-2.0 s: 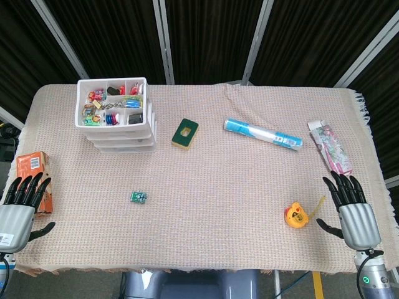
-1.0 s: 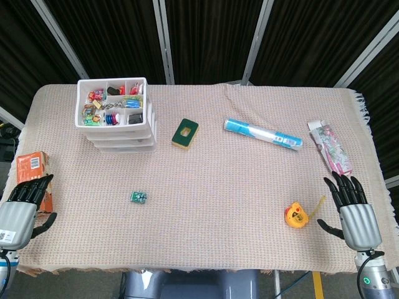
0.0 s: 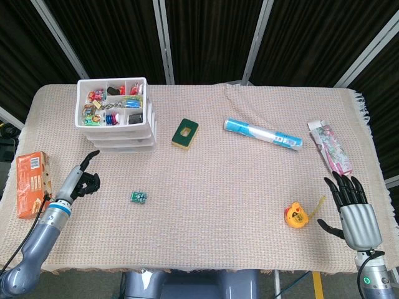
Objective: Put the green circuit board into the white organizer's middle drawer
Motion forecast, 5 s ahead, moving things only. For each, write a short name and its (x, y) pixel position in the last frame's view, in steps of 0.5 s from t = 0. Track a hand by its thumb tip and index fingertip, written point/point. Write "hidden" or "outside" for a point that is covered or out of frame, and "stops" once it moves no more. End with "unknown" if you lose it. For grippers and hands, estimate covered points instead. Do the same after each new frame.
left robot hand: (97, 174)/(99, 151) (110, 163)/(113, 142) (118, 159)/(120, 139) (122, 156)/(124, 137) (126, 155)/(129, 137) (126, 156)/(131, 140) (123, 159)/(131, 143) (118, 168)/(130, 156) (102, 163)/(110, 142) (92, 154)/(99, 135) (91, 153)/(99, 143)

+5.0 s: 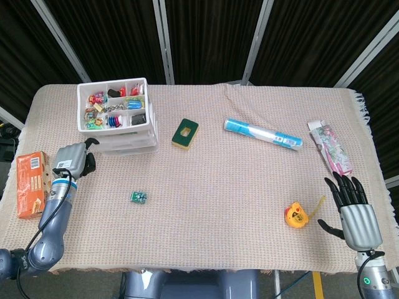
translucent middle drawer: (120, 135) (121, 139) (122, 143) (123, 147) (124, 153) stops
left robot hand: (91, 153)/(99, 143) (95, 156)/(104, 151) (95, 159)/(104, 157) (98, 165)/(108, 163) (99, 171)/(110, 171) (101, 179)/(111, 165) (104, 210)/(114, 173) (117, 214)/(132, 184) (125, 209)/(138, 184) (132, 205)/(144, 184) (138, 203)/(148, 186)

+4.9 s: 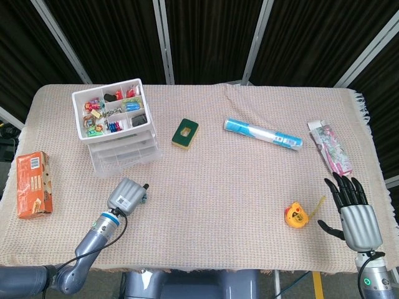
green circuit board: (138, 197) (138, 197) (140, 197) (146, 193) (153, 176) (138, 156) (122, 152) (115, 157) (114, 161) stops
left robot hand: (138, 203)/(148, 186) (138, 202)/(148, 186) (139, 202)/(147, 188) (142, 198)/(151, 183) (146, 183)/(156, 166) (133, 163)/(140, 145) (118, 159)/(124, 140) (113, 165)/(120, 140) (113, 169)/(121, 141) (115, 175)/(122, 159) (120, 184)/(127, 170)

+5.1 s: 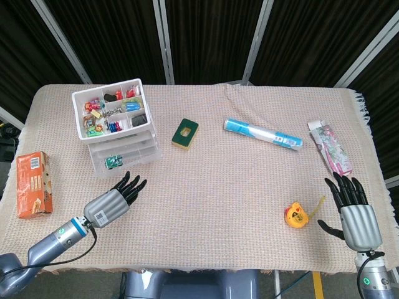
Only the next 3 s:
green circuit board: (113, 162) (112, 159) (108, 149) (106, 140) (105, 136) hidden hidden
translucent middle drawer: (124, 154) (123, 153) (121, 144) (119, 137) stops
left robot hand: (121, 186)/(128, 172) (117, 179)/(124, 166) (109, 170)/(114, 156) (98, 161)/(101, 147) (99, 159)/(102, 145) (96, 183)/(98, 157) (72, 210)/(72, 167)

